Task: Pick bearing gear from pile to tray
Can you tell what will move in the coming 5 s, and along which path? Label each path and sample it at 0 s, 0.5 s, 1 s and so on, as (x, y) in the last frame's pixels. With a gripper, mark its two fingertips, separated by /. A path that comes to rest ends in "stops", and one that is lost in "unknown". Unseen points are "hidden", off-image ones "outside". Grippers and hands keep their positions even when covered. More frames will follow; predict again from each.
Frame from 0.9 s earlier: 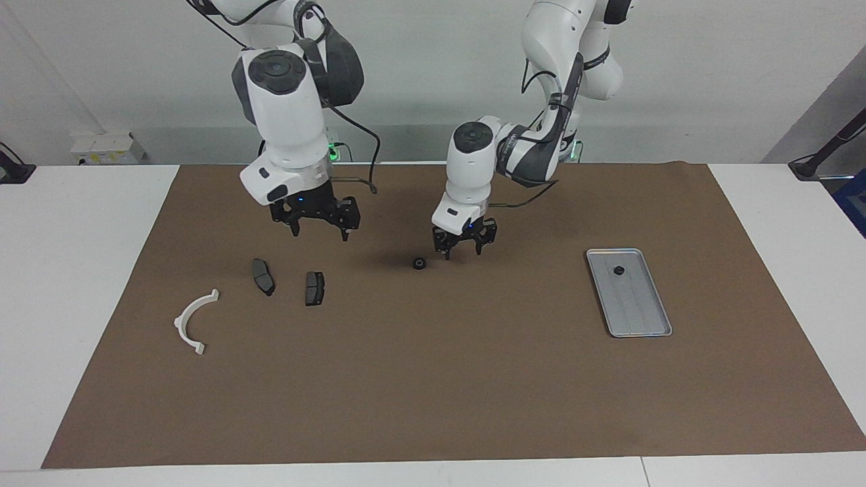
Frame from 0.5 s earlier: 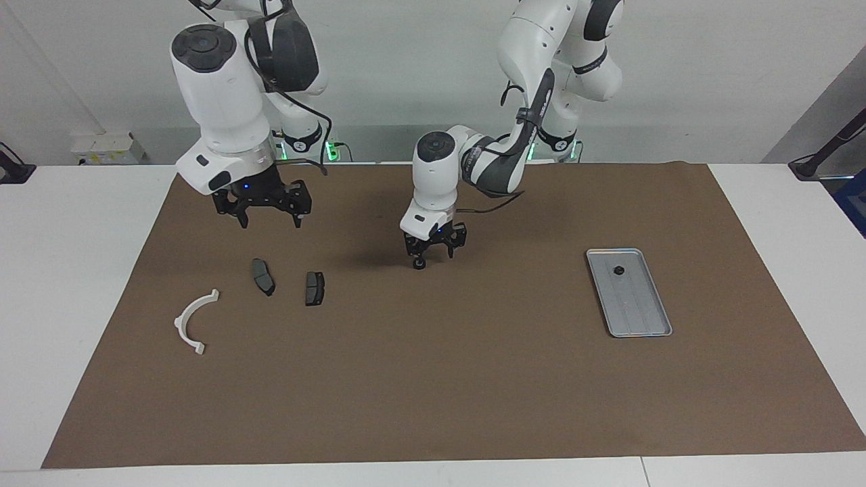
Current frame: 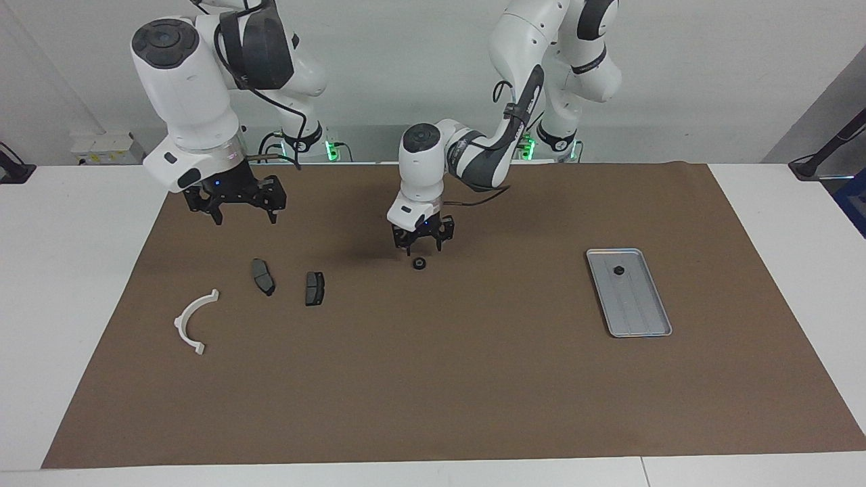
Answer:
small black bearing gear: (419, 262) (419, 262) (419, 262) (419, 262) (419, 262) (426, 268) (493, 275) (577, 283) (659, 293) (658, 301) (643, 306)
robot's left gripper: (408, 255)/(436, 250) (408, 259)/(436, 254) (405, 261)/(432, 256) (406, 264)/(433, 259) (407, 266)/(430, 262) (416, 272)/(428, 269) (478, 282)/(492, 279) (627, 276)/(643, 274) (672, 292)/(687, 293) (655, 305)/(669, 305) (637, 308)/(651, 309)
robot's right gripper: (222, 221)/(272, 220) (219, 221)/(269, 220) (223, 219)/(272, 218) (209, 217)/(259, 215) (206, 216)/(256, 215) (199, 187)/(250, 186) (198, 164)/(249, 163) (195, 178)/(246, 177) (205, 179)/(254, 176) stops

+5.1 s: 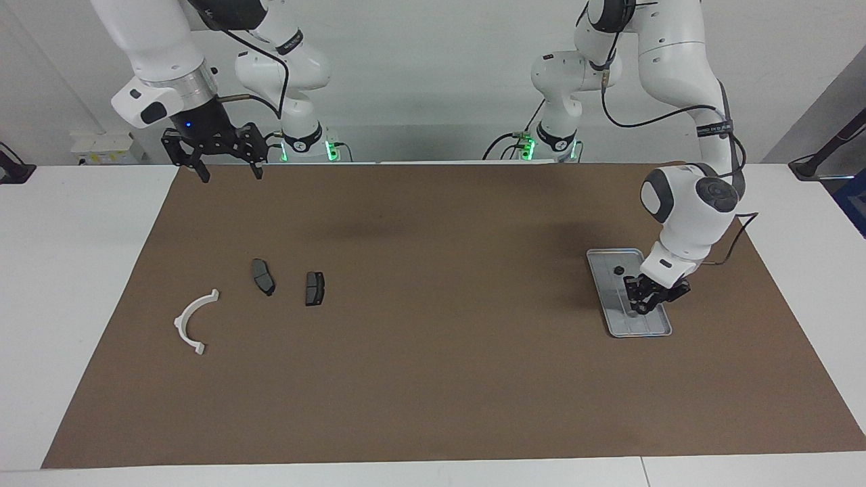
robot's left gripper: (636, 308)/(650, 309) (629, 308)/(643, 309) (626, 307)/(640, 308) (626, 308)/(639, 308) (621, 307)/(645, 307) (636, 307)/(672, 307) (685, 238)/(725, 230) (669, 187)/(711, 179) (653, 201)/(696, 197) (646, 194)/(689, 190) (645, 191)/(689, 188)

